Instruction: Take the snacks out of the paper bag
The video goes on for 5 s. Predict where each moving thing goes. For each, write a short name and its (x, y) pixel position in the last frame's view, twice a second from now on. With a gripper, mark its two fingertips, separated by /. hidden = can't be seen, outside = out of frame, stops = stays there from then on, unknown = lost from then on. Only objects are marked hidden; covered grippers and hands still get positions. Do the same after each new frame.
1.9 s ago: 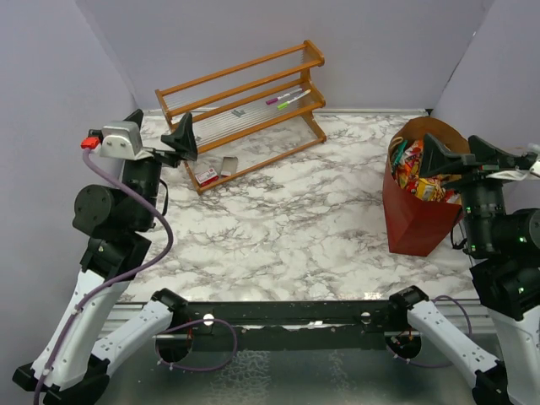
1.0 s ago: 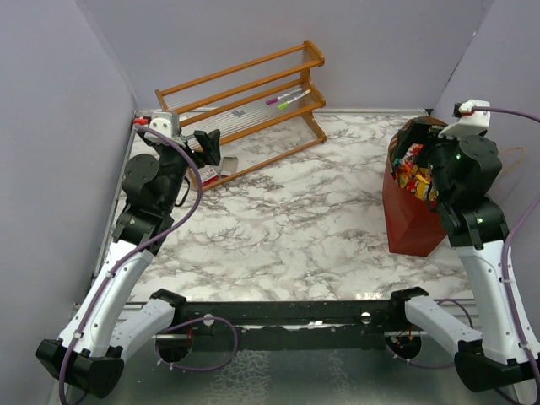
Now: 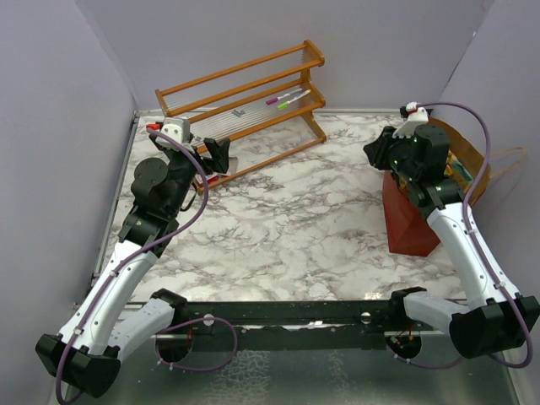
red paper bag: (429, 187) (406, 187) (360, 190) (356, 190) (354, 190) (354, 190) (354, 190) (343, 188) (322, 192) (300, 196) (278, 200)
orange candy packet: hidden hidden (338, 173) (339, 166) (340, 163) (340, 163) (340, 163) (338, 159) (323, 162) (306, 166) (289, 170)
yellow snack bar: hidden hidden (353, 195) (351, 195) (350, 196) (350, 196) (350, 196) (339, 191) (317, 195) (294, 200) (271, 205)
teal candy packet: hidden (364, 173) (324, 173) (323, 169) (323, 168) (323, 168) (323, 168) (321, 162) (306, 162) (290, 163) (273, 164)
red chip bag: hidden hidden (332, 183) (332, 183) (332, 183) (332, 183) (332, 183) (323, 179) (304, 180) (284, 183) (264, 186)
robot's left gripper: (194, 132)/(229, 138) (196, 133)/(230, 139) (197, 133)/(231, 139) (198, 134)/(232, 139) (229, 138)/(258, 145) (296, 153)/(314, 159) (319, 159)/(324, 160) (291, 149)/(292, 149) (238, 143)/(239, 143) (222, 134)/(223, 134) (254, 133)/(254, 133)
robot's right gripper: (364, 147)/(368, 147) (316, 161)/(317, 161) (277, 162)/(278, 161) (295, 160)/(315, 148) (329, 161)/(360, 147) (356, 147)/(392, 147) (368, 156)/(403, 153) (350, 160)/(384, 153) (324, 170)/(354, 159) (305, 181)/(330, 169) (303, 183)/(327, 168)

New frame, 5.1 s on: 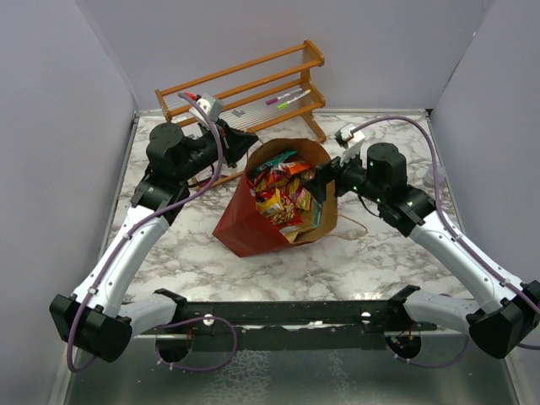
red paper bag: (278, 200) (278, 200) (278, 200) (278, 200) (271, 193) (269, 192) (268, 191) (268, 190) (270, 192) (273, 194) (275, 196)
orange candy packet: (289, 170) (289, 170) (288, 171) (287, 172) (273, 159) (327, 133) (336, 146) (345, 160) (344, 167) (347, 170) (348, 171)
yellow snack bar: (271, 205) (271, 206) (272, 208) (272, 210) (262, 204) (258, 203) (258, 202) (257, 202) (260, 204) (264, 208) (267, 210)
red chip bag: (264, 186) (264, 186) (264, 186) (264, 186) (248, 190) (245, 189) (245, 189) (245, 188) (248, 189) (252, 190) (254, 191)
robot's left gripper: (256, 134)/(256, 134) (262, 141)/(262, 141) (264, 149)/(264, 149) (262, 151)/(263, 151) (252, 146)/(252, 146) (248, 144)/(249, 145) (248, 145)/(249, 145) (249, 146)/(250, 146) (264, 159)/(265, 159) stops
robot's right gripper: (303, 184)/(326, 167) (294, 184)/(310, 160) (285, 182)/(293, 164) (285, 169)/(286, 168) (285, 148)/(285, 147) (346, 128)/(347, 128) (386, 152)/(387, 152) (359, 160)/(360, 161) (362, 163)/(370, 174) (365, 154)/(379, 160) (329, 167)/(340, 152)

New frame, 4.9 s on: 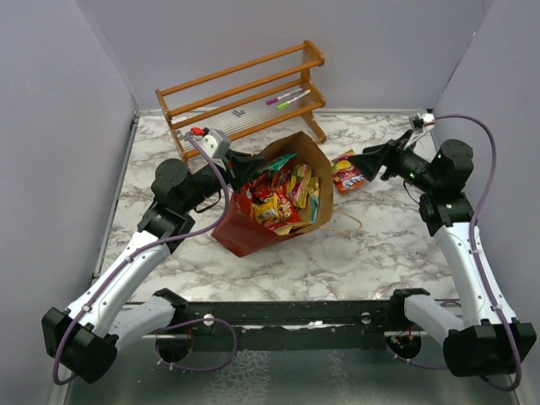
yellow snack bar: (267, 210) (267, 211) (267, 213) (269, 214) (290, 214) (307, 213) (306, 213) (303, 213) (301, 211) (306, 179) (369, 159)
robot's right gripper: (349, 157)/(362, 150) (302, 188)/(309, 167) (267, 199)/(281, 191) (260, 208)/(277, 204) (270, 211)/(270, 210) (282, 173)/(283, 173) (287, 178)/(301, 172) (303, 211)/(324, 201) (307, 214)/(313, 211) (305, 190)/(307, 189) (365, 164)/(366, 164)

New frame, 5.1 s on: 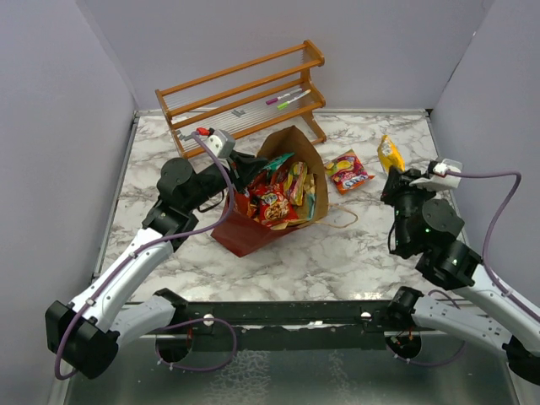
red paper bag: (271, 192) (271, 192) (271, 192) (271, 192) (275, 197) (283, 207) stops
yellow snack bar: (390, 155) (385, 179) (378, 205) (381, 209) (382, 213) (382, 213) hidden hidden hidden hidden hidden
teal candy packet: (277, 165) (277, 165) (277, 165) (277, 165) (281, 167) (291, 174) (292, 176) (292, 177) (292, 178) (292, 179) (297, 178)
red chip bag: (251, 191) (251, 191) (251, 191) (251, 191) (257, 192) (272, 198) stops
robot's left gripper: (268, 159)/(268, 159) (268, 159)/(268, 159) (268, 160)/(268, 160) (268, 160)/(269, 160) (274, 163)/(274, 163) (277, 165)/(277, 165) (277, 165)/(277, 165) stops
robot's right gripper: (391, 164)/(393, 165) (386, 188)/(387, 189) (379, 205)/(381, 207) (385, 190)/(399, 203) (368, 168)/(384, 170) (313, 188)/(322, 177) (296, 184)/(312, 183) (293, 179)/(306, 191) (289, 171)/(298, 184) (292, 173)/(295, 177) (298, 173)/(299, 173)

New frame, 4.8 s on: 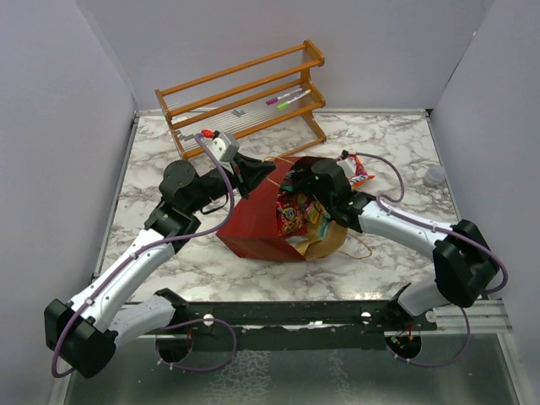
red paper bag: (284, 210) (285, 209) (284, 206) (285, 207) (285, 208) (285, 207) (280, 202) (272, 201) (266, 200) (273, 208) (273, 209)
teal candy packet: (293, 181) (301, 175) (322, 168) (372, 158) (378, 177) (375, 196) (368, 198) (368, 203) stops
red chip bag: (275, 200) (275, 200) (274, 197) (274, 196) (274, 196) (273, 195) (265, 193) (258, 192) (252, 191) (265, 193) (267, 193)
robot's left gripper: (274, 163)/(274, 163) (272, 162)/(272, 163) (267, 159)/(267, 159) (265, 158)/(265, 159) (264, 158)/(265, 159) (263, 158)/(263, 158) (241, 144)/(242, 144) (226, 131)/(227, 132) (236, 139)/(236, 139) (255, 156)/(255, 156) (256, 163)/(257, 163)
robot's right gripper: (294, 176)/(295, 176) (304, 167)/(304, 167) (326, 160)/(326, 160) (386, 149)/(387, 149) (397, 159)/(398, 159) (382, 181)/(382, 181) (378, 196)/(380, 197) (374, 188)/(388, 197) (352, 176)/(369, 177) (311, 186)/(320, 181) (273, 193)/(286, 199)

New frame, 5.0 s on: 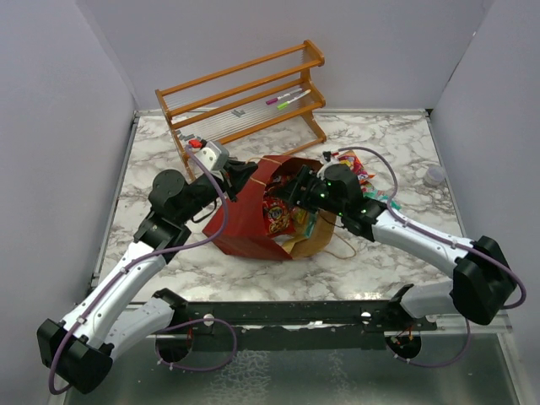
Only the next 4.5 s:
red chip bag: (267, 193) (267, 194) (268, 194) (269, 195) (275, 190) (278, 187) (283, 177) (323, 168) (363, 159) (343, 157)
robot's left gripper: (256, 163)/(257, 163) (256, 164)/(256, 164) (254, 162)/(254, 162) (250, 161)/(251, 161) (242, 157)/(242, 157) (235, 155)/(236, 155) stops
robot's right gripper: (274, 193)/(286, 199) (264, 187)/(275, 195) (260, 190)/(264, 193) (268, 182)/(268, 183) (275, 171)/(275, 171) (282, 161)/(282, 161) (299, 145)/(299, 145) (388, 142)/(388, 143) (397, 134)/(397, 135) (361, 137)/(362, 138)

